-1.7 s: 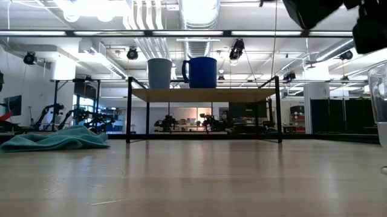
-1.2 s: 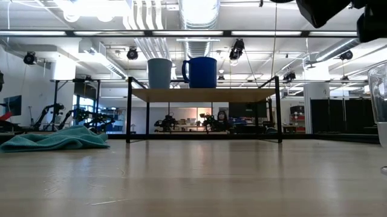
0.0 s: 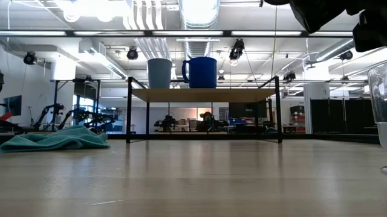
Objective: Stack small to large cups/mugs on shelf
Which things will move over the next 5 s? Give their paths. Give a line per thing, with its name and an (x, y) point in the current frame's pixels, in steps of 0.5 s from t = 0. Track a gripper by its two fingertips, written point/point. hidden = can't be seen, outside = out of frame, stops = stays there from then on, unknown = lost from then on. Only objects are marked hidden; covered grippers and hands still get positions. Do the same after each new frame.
clear glass mug: (381, 113) (381, 113) (381, 113) (381, 113) (381, 113) (381, 113) (380, 113) (383, 109) hidden (316, 33) (274, 25)
robot's right gripper: outside outside outside outside outside outside outside outside outside (320, 29)/(320, 29) (281, 27)/(281, 27)

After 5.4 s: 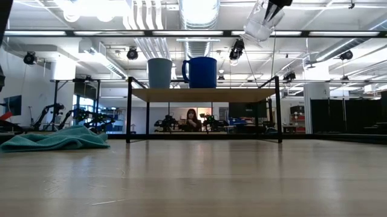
clear glass mug: (262, 22) (261, 41) (246, 60) (246, 65) (247, 69) (248, 71) (249, 72) stops
robot's right gripper: (266, 22)/(266, 22) (264, 37)/(264, 37) (248, 57)/(248, 57) (246, 57)/(246, 57) (250, 66)/(250, 66) (252, 69)/(252, 69) (253, 70)/(253, 70) (254, 71)/(254, 71) (252, 70)/(253, 71) (244, 69)/(245, 70) (242, 65)/(243, 66)

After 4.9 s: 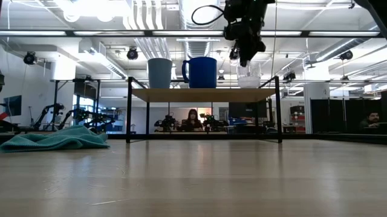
robot's right gripper: (241, 66)/(242, 67) (240, 63)/(241, 64) (239, 69)/(240, 70) (233, 70)/(235, 70) (233, 57)/(234, 58) (209, 37)/(210, 39) (203, 45)/(204, 47) (206, 56)/(207, 57) (209, 62)/(210, 63) (208, 63)/(209, 64) (206, 63)/(207, 64)

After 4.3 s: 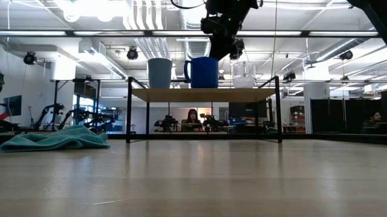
robot's right gripper: (209, 63)/(210, 64) (207, 63)/(208, 64) (203, 63)/(204, 64) (198, 61)/(199, 61) (208, 61)/(209, 63) (200, 75)/(201, 75) (199, 58)/(200, 60) (226, 17)/(227, 19) outside outside outside

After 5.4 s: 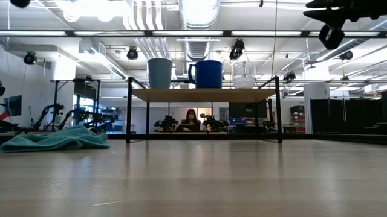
robot's left gripper: outside (77, 24)/(79, 16) (100, 50)/(100, 43) (105, 71)/(104, 64) stops
robot's right gripper: (305, 7)/(303, 13) (307, 24)/(305, 29) (302, 49)/(300, 54) (303, 48)/(300, 52) (302, 56)/(300, 60) stops

